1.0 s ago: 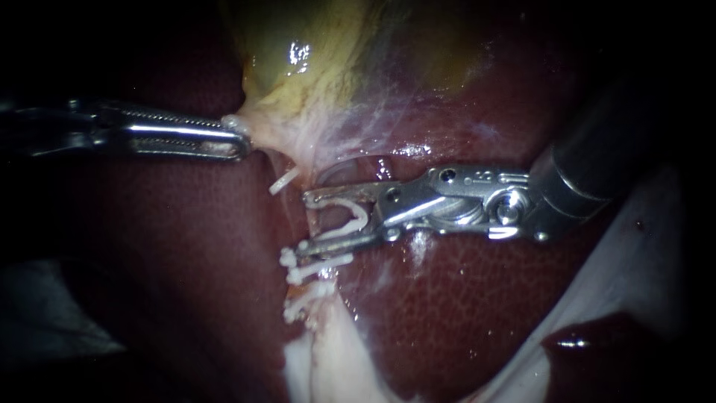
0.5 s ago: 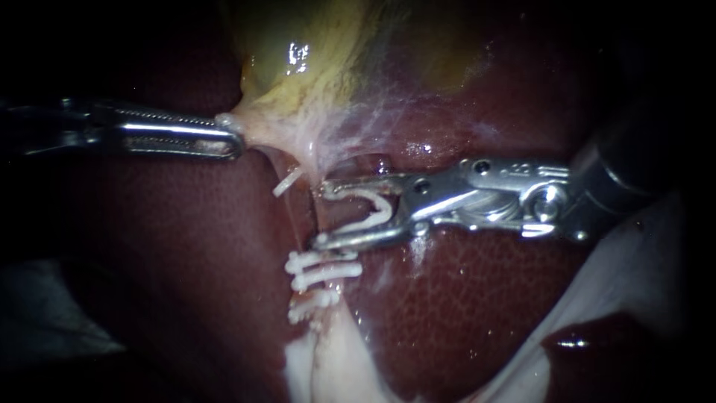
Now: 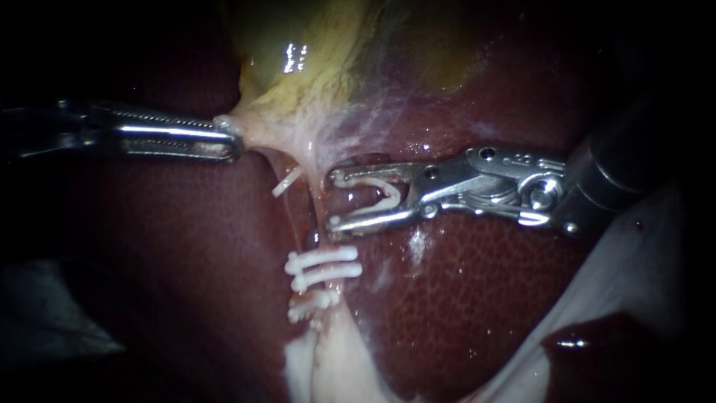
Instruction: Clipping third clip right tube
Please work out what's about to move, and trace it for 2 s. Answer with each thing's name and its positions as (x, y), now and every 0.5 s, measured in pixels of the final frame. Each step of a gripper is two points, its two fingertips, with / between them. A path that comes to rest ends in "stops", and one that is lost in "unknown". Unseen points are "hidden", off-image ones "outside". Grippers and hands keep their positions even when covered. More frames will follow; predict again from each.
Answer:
white surgical clip: (368, 198) (342, 212) (316, 213) (315, 214) (307, 217)
right gripper: (332, 176)/(329, 225) (308, 190)/(303, 239) (276, 194)/(276, 240) (271, 195)/(272, 241) (265, 209)/(267, 232)

